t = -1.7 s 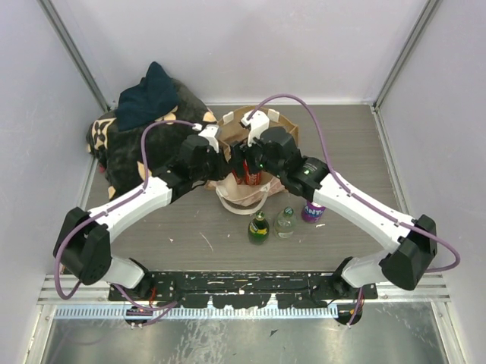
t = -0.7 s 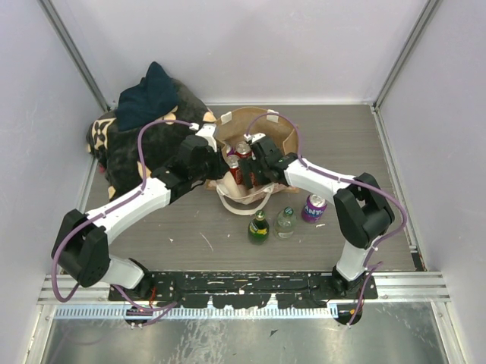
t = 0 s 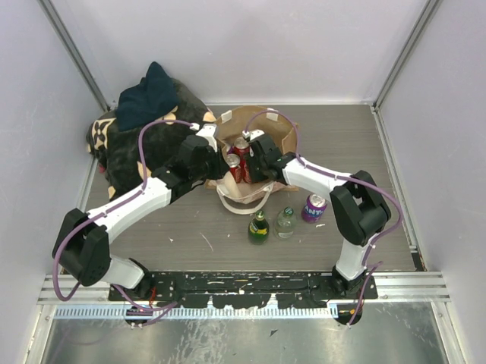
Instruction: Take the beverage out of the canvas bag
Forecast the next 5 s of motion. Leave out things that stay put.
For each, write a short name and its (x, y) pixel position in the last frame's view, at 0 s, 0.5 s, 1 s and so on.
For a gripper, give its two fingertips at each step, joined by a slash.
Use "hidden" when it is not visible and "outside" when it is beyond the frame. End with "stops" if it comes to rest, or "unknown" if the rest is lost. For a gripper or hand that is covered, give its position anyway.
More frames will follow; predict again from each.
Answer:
red soda can: (251, 171) (253, 169) (253, 168) (253, 168) (254, 166) (258, 162) hidden hidden hidden hidden (340, 177)
robot's right gripper: (251, 177)/(258, 174) (248, 174)/(261, 169) (243, 164)/(267, 155) (244, 166)/(267, 157) (245, 166)/(262, 160) (247, 147)/(266, 138) (302, 108)/(330, 107) (348, 152)/(370, 159) (337, 171)/(357, 177) (335, 172)/(354, 179) (332, 172)/(357, 182)

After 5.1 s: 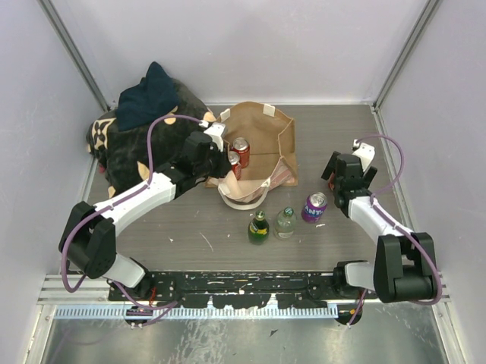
robot's left gripper: (227, 165)/(230, 166) (226, 165)/(230, 167) (221, 165)/(225, 166) (222, 164)/(225, 165) (226, 163)/(229, 163) (217, 162)/(221, 163) (220, 163)/(223, 164) stops
robot's right gripper: (333, 171)/(358, 181) (338, 129)/(367, 140) (277, 119)/(311, 120) (228, 132)/(259, 123) (241, 137)/(269, 132) (231, 147)/(256, 143) (232, 144)/(256, 142) (232, 141)/(256, 140) (232, 141)/(255, 141) (231, 143)/(255, 142) (231, 147)/(254, 146)

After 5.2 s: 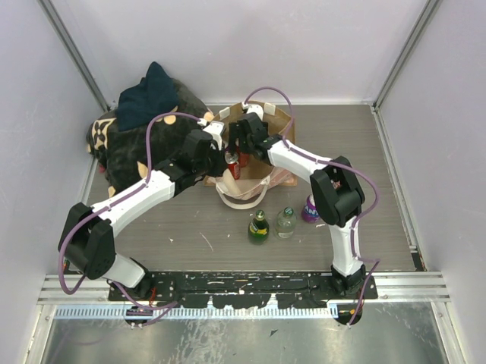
red soda can: (242, 152) (245, 152) (267, 130) (289, 105) hidden (320, 155) (319, 164) stops
robot's right gripper: (232, 146)/(254, 145) (233, 146)/(251, 145) (243, 121)/(264, 117) (321, 81)/(348, 86) (320, 144)/(340, 148) (312, 151)/(332, 155) (311, 152)/(336, 157) (269, 98)/(295, 98) (231, 142)/(254, 136) (224, 168)/(246, 159) (224, 168)/(245, 159)

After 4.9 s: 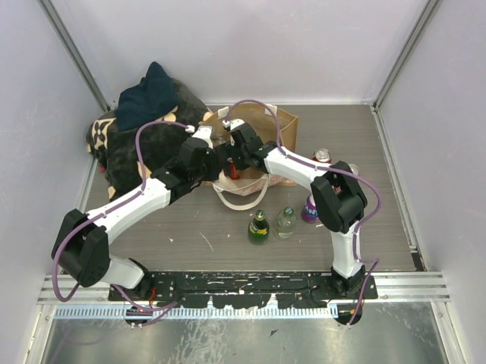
red soda can: (232, 165) (236, 162) (251, 142) hidden hidden hidden hidden hidden (334, 190) stops
robot's right gripper: (224, 169)/(246, 160) (225, 167)/(241, 160) (250, 128)/(271, 121) (325, 140)/(351, 143) (337, 176)/(359, 181) (327, 179)/(349, 184) (326, 185)/(346, 191) (322, 183)/(347, 192) (327, 150)/(350, 160) (268, 122)/(290, 123) (228, 141)/(251, 136)

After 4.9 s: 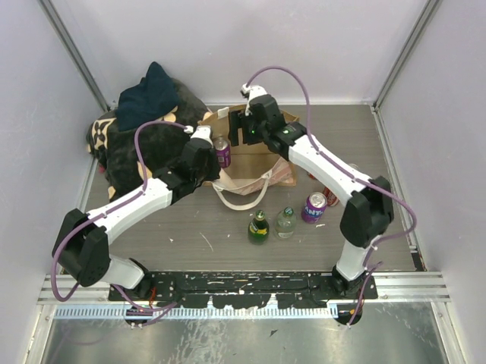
tan canvas bag: (250, 148) (250, 148) (248, 147) (248, 146) (250, 143) (251, 140) stops
purple soda can: (222, 152) (222, 152) (222, 152) (225, 152) hidden hidden (295, 176) (298, 187) (294, 185) stops
robot's left gripper: (214, 167)/(218, 167) (215, 167)/(218, 167) (216, 168)/(220, 167) (218, 167)/(221, 167) (223, 163)/(226, 163) (223, 156)/(226, 156) (212, 154)/(235, 152) (208, 143)/(232, 143) (202, 145)/(227, 147) (189, 148)/(215, 148) (168, 148)/(197, 146)
robot's right gripper: (230, 137)/(252, 132) (220, 156)/(242, 149) (210, 155)/(231, 147) (211, 155)/(228, 149) (244, 115)/(267, 107) (295, 149)/(320, 147) (282, 174)/(304, 171) (289, 185)/(309, 185) (283, 183)/(302, 183) (282, 177)/(308, 177) (341, 127)/(370, 138)

